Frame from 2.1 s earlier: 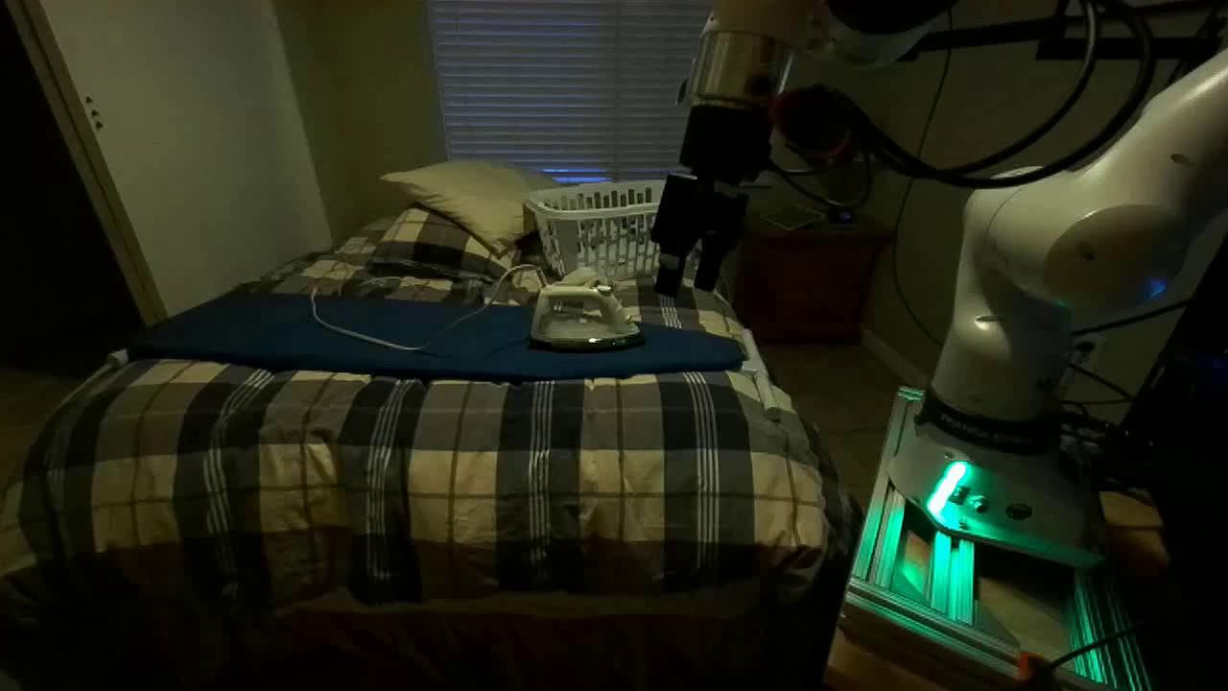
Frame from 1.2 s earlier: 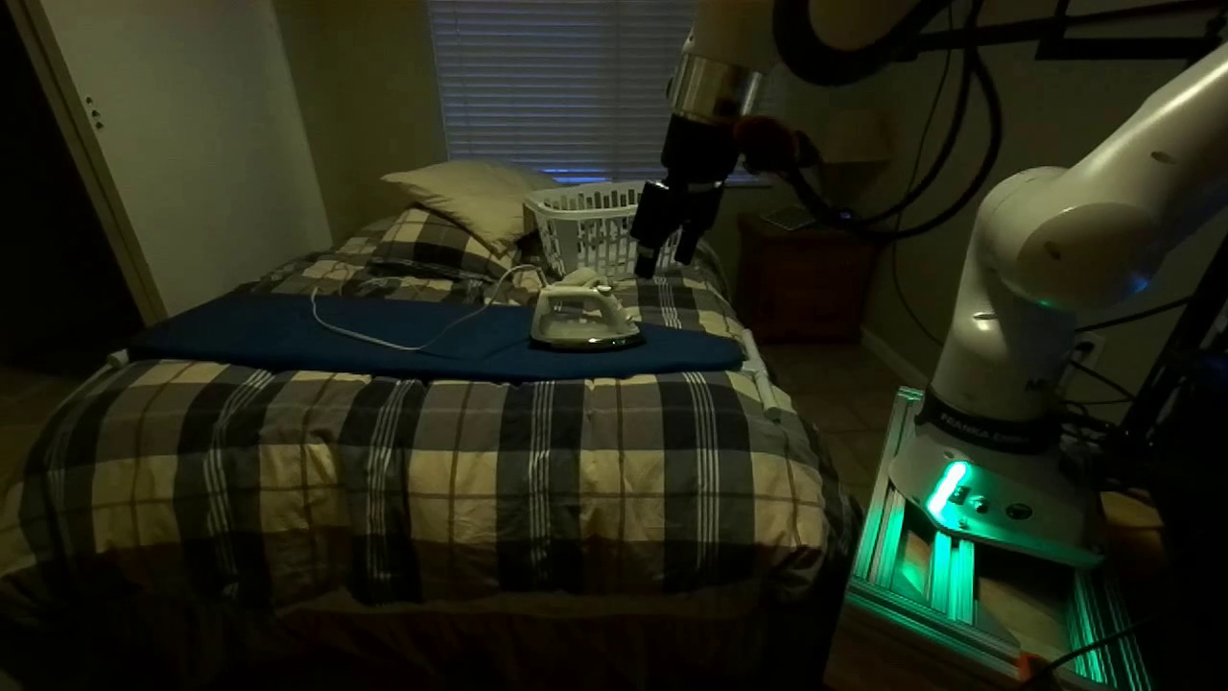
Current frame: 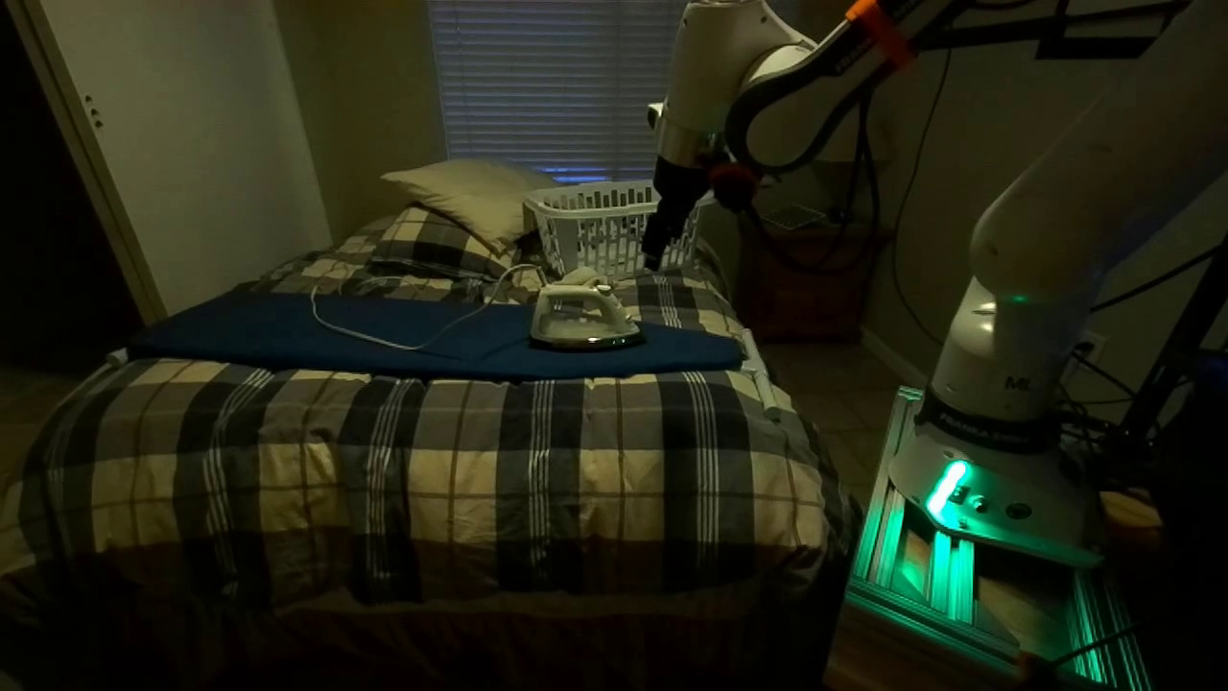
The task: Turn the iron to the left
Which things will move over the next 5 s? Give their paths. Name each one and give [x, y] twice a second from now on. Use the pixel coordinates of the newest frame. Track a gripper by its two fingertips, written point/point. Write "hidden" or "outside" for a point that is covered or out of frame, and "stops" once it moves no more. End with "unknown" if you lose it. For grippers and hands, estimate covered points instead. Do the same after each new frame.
gripper: [672, 237]/[651, 267] [673, 239]/[655, 268] [644, 245]/[635, 271] [601, 258]/[589, 281] [583, 272]/[571, 295] [578, 289]/[567, 311] [576, 295]/[573, 306] [576, 299]/[577, 300] [565, 295]/[565, 296] [578, 289]/[583, 306] [579, 266]/[587, 298]

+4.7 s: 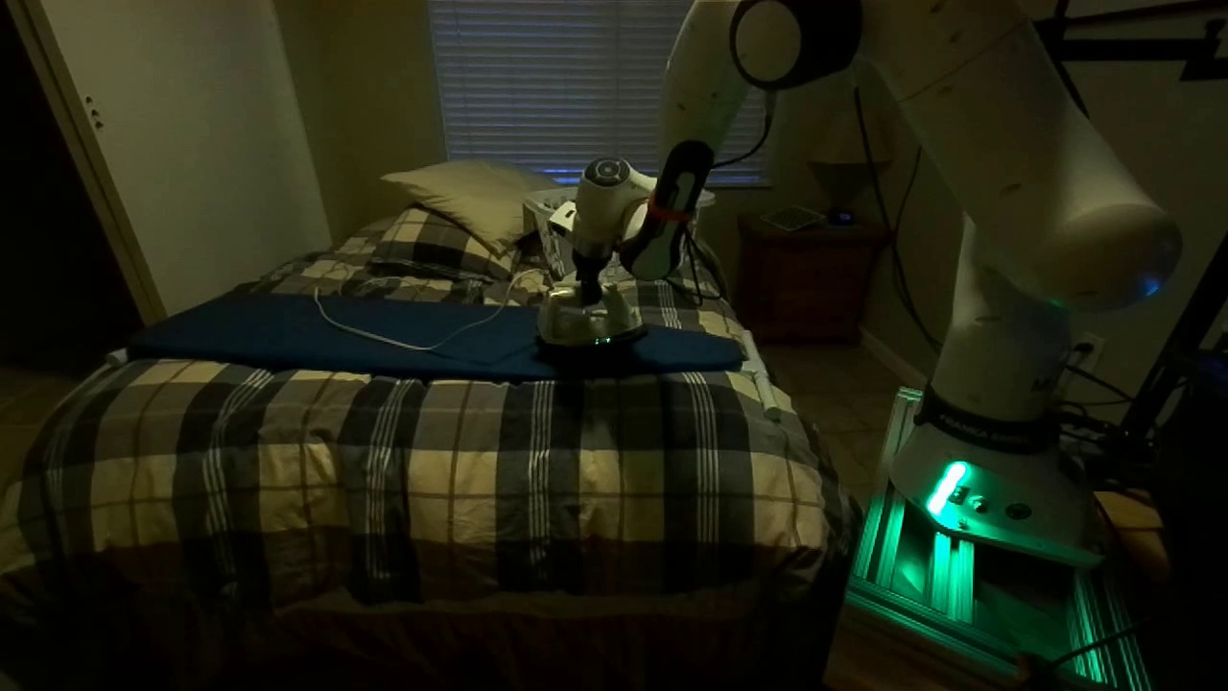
gripper: [580, 280]/[585, 303] [580, 269]/[587, 301] [584, 286]/[587, 302] [582, 286]/[586, 298] [571, 285]/[577, 298] [581, 284]/[588, 297] [579, 284]/[587, 296] [582, 290]/[594, 302] [589, 294]/[603, 304] [591, 276]/[623, 296] [599, 248]/[631, 274]

